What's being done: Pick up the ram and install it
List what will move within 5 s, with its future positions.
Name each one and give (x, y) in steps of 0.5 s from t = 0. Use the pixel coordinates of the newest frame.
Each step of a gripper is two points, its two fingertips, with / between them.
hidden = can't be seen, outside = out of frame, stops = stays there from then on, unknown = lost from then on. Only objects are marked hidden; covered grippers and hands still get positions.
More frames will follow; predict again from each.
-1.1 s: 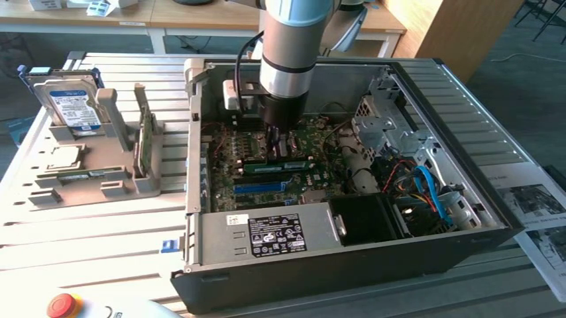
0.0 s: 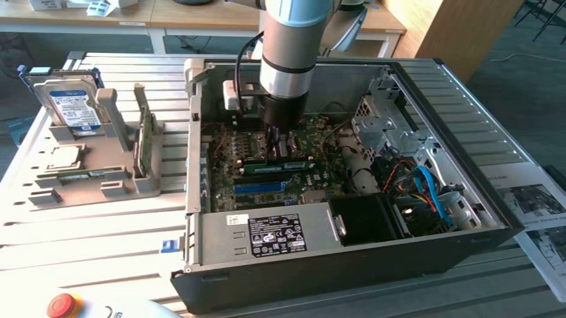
gripper: (270, 165)/(270, 165) (270, 165)/(270, 165) (270, 165)/(270, 165) (270, 162)/(270, 162) (270, 160)/(270, 160) (271, 157)/(271, 157) (271, 154)/(271, 154) (271, 150)/(271, 151) (272, 147)/(272, 147) (272, 142)/(272, 142) (272, 138)/(272, 138)

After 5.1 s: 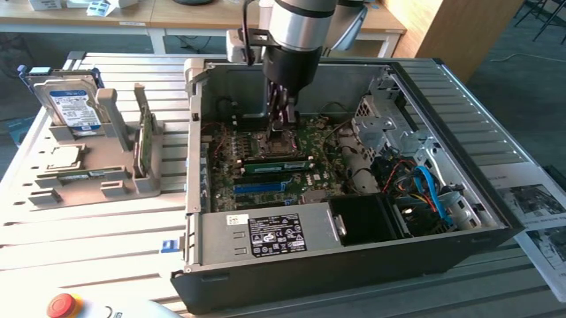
gripper: (272, 137)/(272, 137) (272, 133)/(272, 133) (272, 129)/(272, 129) (271, 124)/(271, 124) (271, 124)/(271, 124) (272, 124)/(272, 124) (274, 124)/(274, 125) stops

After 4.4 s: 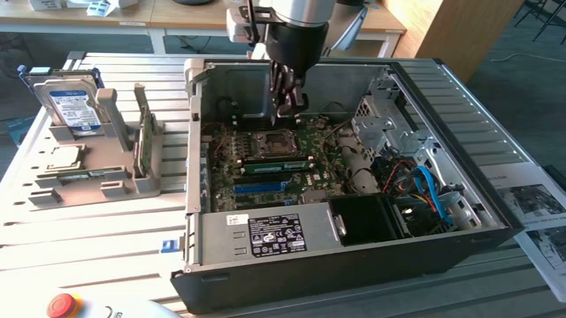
gripper: (277, 125)/(277, 125) (277, 125)/(277, 125) (281, 126)/(281, 126) (287, 126)/(288, 126) (293, 126)/(293, 126) stops

